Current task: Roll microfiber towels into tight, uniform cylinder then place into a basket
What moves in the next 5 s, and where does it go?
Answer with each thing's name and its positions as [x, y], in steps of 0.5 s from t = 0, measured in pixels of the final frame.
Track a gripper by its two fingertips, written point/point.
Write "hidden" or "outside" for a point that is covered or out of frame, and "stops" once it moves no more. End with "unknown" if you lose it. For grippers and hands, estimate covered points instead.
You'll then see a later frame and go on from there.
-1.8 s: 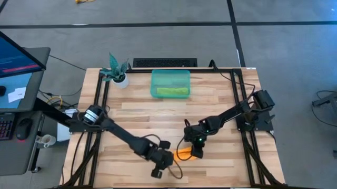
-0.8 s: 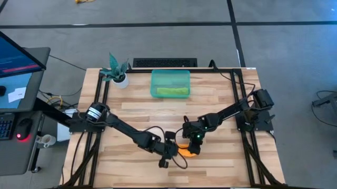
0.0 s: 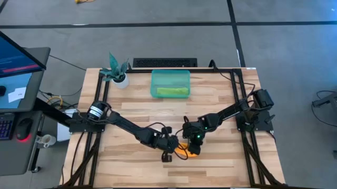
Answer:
robot's left gripper: [175, 144]/[175, 146] [173, 145]/[173, 146] [173, 146]/[173, 146] [174, 145]/[174, 146] [174, 145]/[174, 146] [174, 145]/[174, 146] [175, 145]/[175, 146] [177, 143]/[177, 146] [177, 144]/[177, 149] [187, 147]/[187, 151] [187, 148]/[187, 152]
robot's right gripper: [192, 155]/[192, 154] [191, 154]/[192, 151] [193, 155]/[194, 150] [195, 149]/[196, 143] [192, 148]/[192, 142] [191, 150]/[191, 149] stops

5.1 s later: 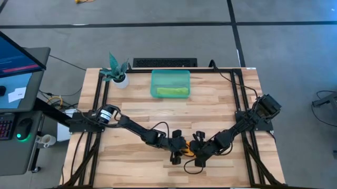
orange microfiber towel: [185, 148] [184, 142] [183, 136] stops
robot's left gripper: [186, 148]/[186, 152] [183, 141]/[183, 145] [180, 133]/[181, 137] [180, 134]/[181, 138] [180, 134]/[181, 138] [180, 134]/[182, 138] [180, 134]/[182, 138] [180, 135]/[181, 139] [180, 135]/[181, 139] [180, 135]/[181, 140] [170, 131]/[171, 136]
robot's right gripper: [191, 149]/[191, 149] [189, 143]/[189, 143] [188, 136]/[188, 135] [188, 135]/[188, 132] [194, 131]/[195, 128] [192, 135]/[192, 134] [191, 138]/[191, 137] stops

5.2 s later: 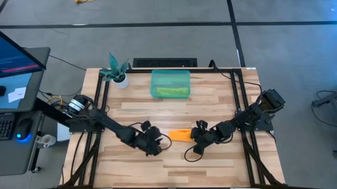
robot's left gripper: [161, 133]/[163, 137] [173, 138]/[173, 143] [170, 128]/[172, 134] [171, 126]/[173, 132] [173, 132]/[175, 138] [175, 136]/[175, 140] [175, 137]/[175, 138] stops
robot's right gripper: [192, 138]/[192, 138] [192, 138]/[192, 138] [192, 138]/[192, 137] [192, 138]/[192, 137] [192, 138]/[192, 137] [192, 137]/[192, 137] [191, 139]/[192, 136] [196, 141]/[197, 136] [198, 123]/[200, 118] [191, 124]/[193, 118] [187, 135]/[188, 127]

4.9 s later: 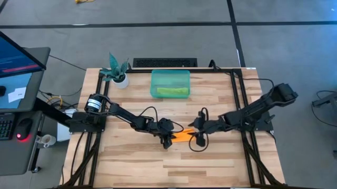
orange microfiber towel: [183, 135] [183, 136] [183, 137] [180, 133] [175, 122] [172, 98] [172, 82] stops
robot's left gripper: [174, 136]/[174, 137] [174, 136]/[174, 137] [174, 136]/[174, 137] [174, 135]/[174, 136] [169, 122]/[169, 123] [167, 96]/[167, 97] [166, 80]/[166, 81] [163, 74]/[163, 75] [162, 74]/[162, 75] [160, 73]/[161, 75] [162, 70]/[165, 75]
robot's right gripper: [187, 134]/[188, 126] [187, 139]/[188, 131] [189, 140]/[190, 134] [188, 140]/[188, 139] [182, 126]/[182, 125] [179, 99]/[179, 98] [179, 82]/[179, 81] [177, 80]/[177, 79] [176, 80]/[176, 79] [179, 82]/[179, 81] [180, 81]/[180, 80]

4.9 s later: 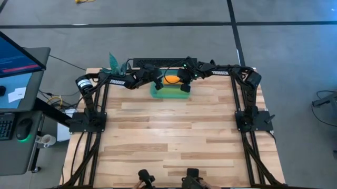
robot's left gripper: [161, 70]/[163, 75] [164, 69]/[166, 74] [162, 67]/[165, 72] [155, 84]/[156, 90] [145, 102]/[146, 108] [138, 113]/[137, 120] [137, 111]/[136, 118] [136, 111]/[135, 117] [136, 110]/[136, 117] [131, 107]/[130, 113] [132, 108]/[132, 114]
robot's right gripper: [179, 82]/[180, 80] [180, 84]/[181, 77] [186, 84]/[187, 77] [192, 95]/[193, 87] [200, 106]/[200, 98] [207, 109]/[207, 102] stops

